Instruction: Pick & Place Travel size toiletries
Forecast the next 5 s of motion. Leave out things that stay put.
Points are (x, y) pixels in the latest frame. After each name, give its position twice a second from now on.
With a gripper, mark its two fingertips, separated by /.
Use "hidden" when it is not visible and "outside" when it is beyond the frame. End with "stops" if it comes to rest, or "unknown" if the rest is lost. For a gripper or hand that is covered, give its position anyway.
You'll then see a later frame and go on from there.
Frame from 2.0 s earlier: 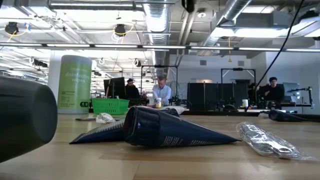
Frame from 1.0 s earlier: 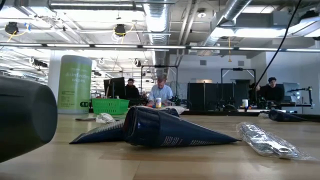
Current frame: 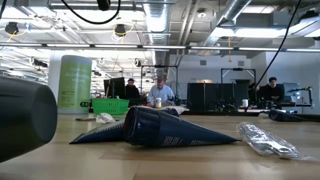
robot's left gripper: outside outside (132, 20)/(132, 20) (145, 54)/(145, 54) (147, 77)/(147, 77) (138, 84)/(138, 84) (142, 107)/(142, 107) (146, 108)/(146, 108) (143, 119)/(143, 119) (139, 113)/(139, 113) (142, 108)/(142, 108)
robot's right gripper: outside outside outside (174, 13)/(174, 13) (184, 25)/(184, 25) (183, 50)/(183, 50) (178, 55)/(178, 55) (177, 74)/(177, 74) (173, 76)/(173, 76) (176, 78)/(176, 78) (168, 59)/(168, 59)

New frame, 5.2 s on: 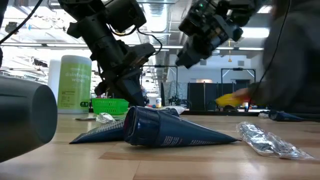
robot's left gripper: (142, 108)/(142, 108) (132, 118)/(132, 118) (135, 117)/(135, 117) (132, 130)/(132, 130) (140, 109)/(140, 109) (137, 116)/(137, 116) (133, 132)/(133, 132) (130, 133)/(130, 133) (127, 128)/(127, 128) (124, 118)/(124, 118) (141, 108)/(141, 108)
robot's right gripper: (176, 65)/(176, 65) (184, 88)/(184, 88) (185, 87)/(177, 89) (187, 90)/(175, 89) (184, 99)/(172, 97) (179, 97)/(168, 94) (179, 96)/(168, 94) (183, 99)/(171, 96) (190, 104)/(175, 99) (188, 102)/(174, 98) (184, 99)/(171, 95)

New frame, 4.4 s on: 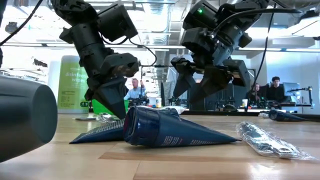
robot's left gripper: (123, 119)/(123, 119) (140, 105)/(140, 105) (130, 116)/(130, 116) (131, 112)/(131, 112) (136, 123)/(136, 123) (120, 109)/(120, 109) (120, 118)/(120, 118) (130, 123)/(130, 123) (142, 109)/(142, 109) (156, 87)/(156, 87) (142, 104)/(142, 104)
robot's right gripper: (188, 102)/(174, 98) (186, 101)/(172, 97) (181, 98)/(169, 94) (181, 97)/(169, 94) (179, 97)/(168, 94) (178, 97)/(168, 94) (178, 96)/(169, 95) (181, 98)/(171, 97) (181, 98)/(172, 97) (180, 98)/(171, 97) (178, 96)/(169, 95)

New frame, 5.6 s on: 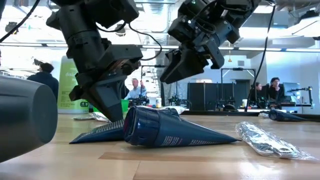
robot's left gripper: (118, 125)/(118, 125) (113, 129)/(113, 129) (117, 129)/(117, 129) (129, 115)/(129, 115) (139, 104)/(139, 104) (134, 115)/(134, 115) (135, 115)/(135, 115) (136, 115)/(136, 115) (133, 119)/(133, 119) (131, 126)/(131, 126) (129, 127)/(129, 127)
robot's right gripper: (165, 82)/(160, 81) (164, 81)/(160, 82) (164, 81)/(160, 82) (168, 87)/(166, 89) (171, 72)/(171, 73) (179, 82)/(178, 84) (179, 88)/(177, 91) (168, 97)/(166, 99) (172, 103)/(170, 106) (171, 102)/(169, 105) (173, 102)/(174, 108)

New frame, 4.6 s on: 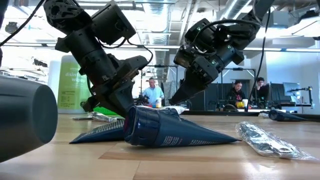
robot's right gripper: (171, 102)/(169, 105) (174, 102)/(175, 108) (174, 111)/(176, 117) (173, 114)/(173, 122) (181, 113)/(180, 123) (185, 110)/(183, 123) (180, 108)/(179, 121) (179, 108)/(178, 120) (169, 106)/(170, 116) (169, 109)/(170, 115) (170, 113)/(170, 113)

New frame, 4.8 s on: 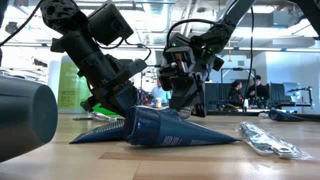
robot's left gripper: (134, 123)/(134, 123) (143, 95)/(143, 95) (143, 33)/(143, 33) (135, 3)/(135, 3) outside outside outside outside outside outside outside
robot's right gripper: (170, 112)/(170, 113) (171, 110)/(171, 110) (163, 67)/(163, 67) (154, 18)/(154, 18) outside outside outside outside outside outside outside

